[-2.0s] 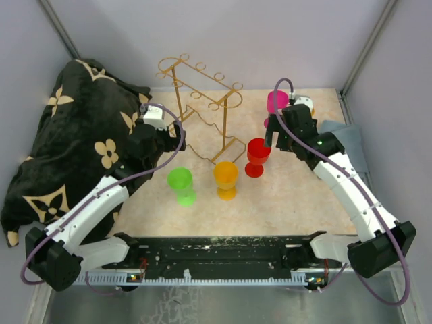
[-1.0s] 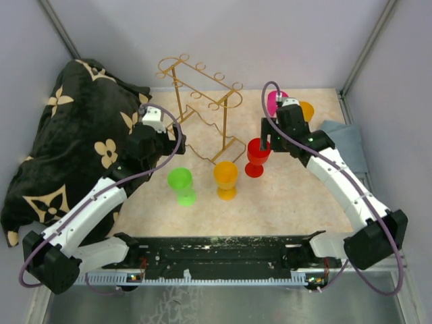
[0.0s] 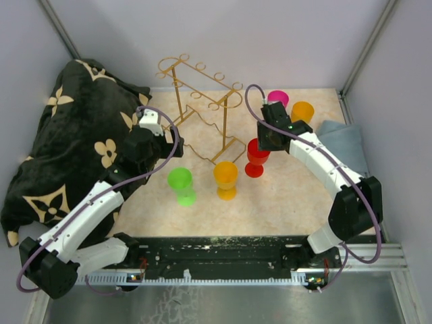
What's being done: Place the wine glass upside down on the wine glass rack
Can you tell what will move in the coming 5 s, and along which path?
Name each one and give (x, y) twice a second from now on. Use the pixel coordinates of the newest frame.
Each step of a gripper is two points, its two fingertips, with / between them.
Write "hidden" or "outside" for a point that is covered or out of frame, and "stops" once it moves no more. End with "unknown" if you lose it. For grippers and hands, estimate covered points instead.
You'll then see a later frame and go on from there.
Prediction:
red wine glass: (257, 156) (256, 155) (261, 146) (275, 110) (281, 75) (269, 48) (264, 53) (261, 63) (248, 73) (234, 74) (227, 75)
robot's left gripper: (159, 139)/(183, 139) (159, 141)/(183, 141) (160, 142)/(183, 142) (162, 121)/(186, 122) (166, 104)/(189, 106) (170, 94)/(193, 98) (169, 82)/(189, 85) (182, 73)/(186, 80) (191, 80)/(179, 87) (190, 85)/(173, 90) (189, 83)/(176, 84)
robot's right gripper: (261, 147)/(270, 147) (266, 148)/(266, 148) (274, 148)/(274, 148) (296, 104)/(296, 104) (294, 77)/(295, 77) (292, 44)/(292, 44) (276, 51)/(276, 51) (275, 60)/(274, 60) (255, 71)/(255, 71) (239, 69)/(238, 69) (233, 70)/(233, 70)

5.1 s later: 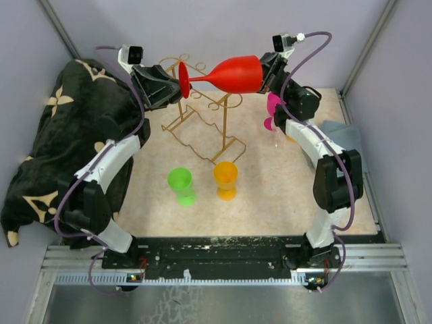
red wine glass: (226, 76) (224, 76) (213, 72) (176, 52) (154, 48) (130, 45) (131, 69) (144, 89) (155, 90) (157, 87) (159, 87)
robot's left gripper: (190, 84)/(180, 85) (189, 87)/(189, 87) (184, 83)/(184, 83) (150, 66)/(150, 66) (134, 62)/(134, 62) (125, 53)/(125, 53) (128, 67)/(128, 67) (143, 81)/(143, 81) (154, 82)/(154, 82) (156, 79)/(156, 79) (157, 74)/(157, 74)
robot's right gripper: (232, 71)/(232, 71) (229, 72)/(229, 72) (231, 72)/(226, 72) (244, 75)/(240, 74) (244, 82)/(242, 80) (245, 93)/(246, 90) (246, 95)/(248, 92) stops

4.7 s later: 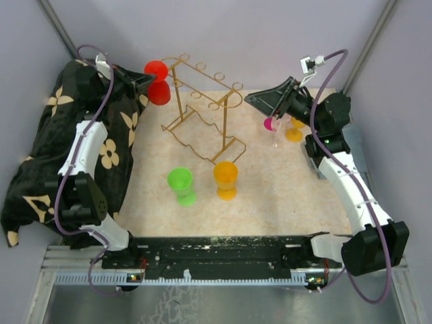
red wine glass: (158, 85) (159, 88) (160, 90) (165, 94) stops
robot's left gripper: (156, 76)/(156, 76) (160, 74)/(160, 74) (164, 77)/(164, 76) (165, 80)/(166, 74) (165, 88)/(166, 79) (158, 90)/(161, 82) (153, 93)/(158, 86) (151, 92)/(157, 85) stops
robot's right gripper: (245, 97)/(248, 95) (245, 98)/(247, 96) (244, 99)/(247, 97) (244, 99)/(247, 97) (244, 100)/(247, 98) (264, 85)/(273, 86) (275, 94)/(285, 95) (284, 106)/(292, 106) (286, 111)/(294, 111) (286, 115)/(293, 115) (286, 118)/(290, 118)

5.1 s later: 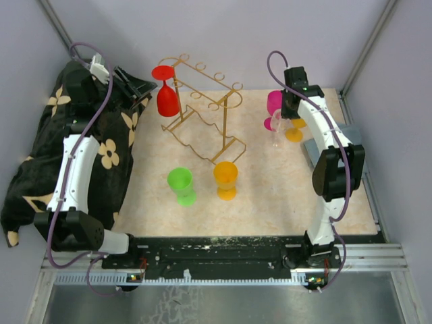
clear wine glass: (279, 128) (276, 127) (273, 126) (268, 120) (271, 93) (266, 62) (245, 45) (230, 54) (218, 69) (213, 74) (211, 72)
robot's left gripper: (149, 92)/(155, 84) (149, 92)/(155, 84) (148, 93)/(154, 85) (148, 93)/(154, 85) (148, 92)/(153, 85) (151, 89)/(154, 83) (154, 83)/(153, 78) (158, 79)/(149, 77) (171, 81)/(157, 79) (173, 79)/(162, 78) (173, 79)/(166, 78)
robot's right gripper: (287, 118)/(290, 118) (289, 118)/(289, 118) (287, 122)/(287, 122) (278, 115)/(279, 115) (286, 86)/(287, 86) (288, 64)/(289, 65) (270, 43)/(271, 43) (245, 52)/(245, 52) (229, 64)/(229, 64) (225, 67)/(225, 67) (224, 65)/(223, 65)

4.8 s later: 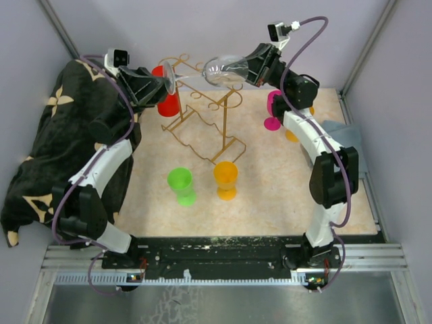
clear wine glass: (211, 72) (208, 70) (197, 66) (187, 61) (168, 58) (153, 63) (139, 70) (142, 88) (156, 103) (168, 103) (174, 100)
robot's left gripper: (173, 78)/(164, 78) (171, 80)/(169, 80) (170, 82)/(170, 82) (157, 74)/(157, 74) (137, 68)/(137, 68) (121, 69)/(121, 69) (118, 71)/(118, 71) (124, 81)/(124, 81) (144, 91)/(144, 91) (160, 84)/(160, 84) (168, 87)/(168, 87)
robot's right gripper: (224, 66)/(224, 66) (222, 65)/(222, 64) (223, 64)/(220, 63) (228, 65)/(223, 65) (237, 70)/(235, 70) (249, 66)/(249, 64) (249, 66)/(251, 65) (250, 64)/(253, 64) (252, 65)/(255, 64) (252, 66)/(256, 65) (253, 68)/(257, 67)

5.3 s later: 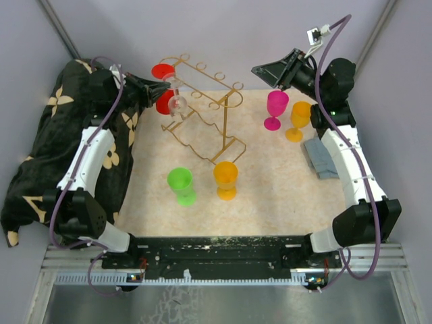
robot's left gripper: (170, 84)/(170, 84) (173, 80)/(173, 80) (177, 83)/(177, 83) (177, 87)/(177, 83) (176, 92)/(176, 87) (173, 93)/(173, 87) (169, 94)/(170, 89) (171, 98)/(172, 93) stops
robot's right gripper: (253, 68)/(257, 68) (253, 68)/(257, 68) (253, 69)/(257, 69) (253, 69)/(257, 69) (255, 70)/(259, 70) (268, 75)/(276, 77) (284, 98)/(294, 99) (291, 106)/(300, 107) (290, 113)/(298, 113) (292, 117)/(293, 117) (298, 114)/(298, 114)

